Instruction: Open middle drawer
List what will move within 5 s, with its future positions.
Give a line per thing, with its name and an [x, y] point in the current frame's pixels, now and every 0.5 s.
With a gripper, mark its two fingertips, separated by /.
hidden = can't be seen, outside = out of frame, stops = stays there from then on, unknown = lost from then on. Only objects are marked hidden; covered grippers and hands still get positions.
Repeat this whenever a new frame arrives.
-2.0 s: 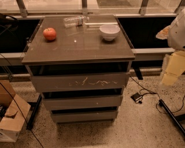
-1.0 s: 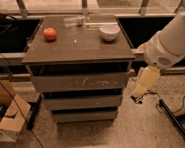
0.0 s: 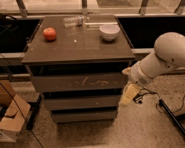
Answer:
robot gripper: [122, 105]/[122, 72] [115, 110]/[118, 78] [109, 114]/[114, 85] [103, 118]/[110, 92] [99, 119]/[107, 96] [98, 119]/[107, 96] [96, 118]/[105, 96] [96, 115]/[106, 95] [97, 113]/[106, 95] [99, 109]/[106, 96] [102, 104]/[105, 97]

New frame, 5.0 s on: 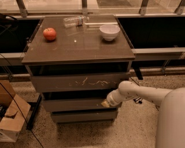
gray drawer: [83, 101] [83, 103] [83, 105] [83, 104] [83, 104] [83, 105] [83, 107] [83, 108] [83, 110] stops
robot gripper: [102, 104]/[105, 97] [100, 105]/[103, 98] [99, 107]/[101, 101] [97, 113]/[102, 101] [95, 118]/[103, 100] [97, 114]/[103, 102] [98, 113]/[101, 105] [99, 117]/[102, 109] [99, 120]/[102, 111] [100, 123]/[104, 112] [102, 126]/[105, 114]

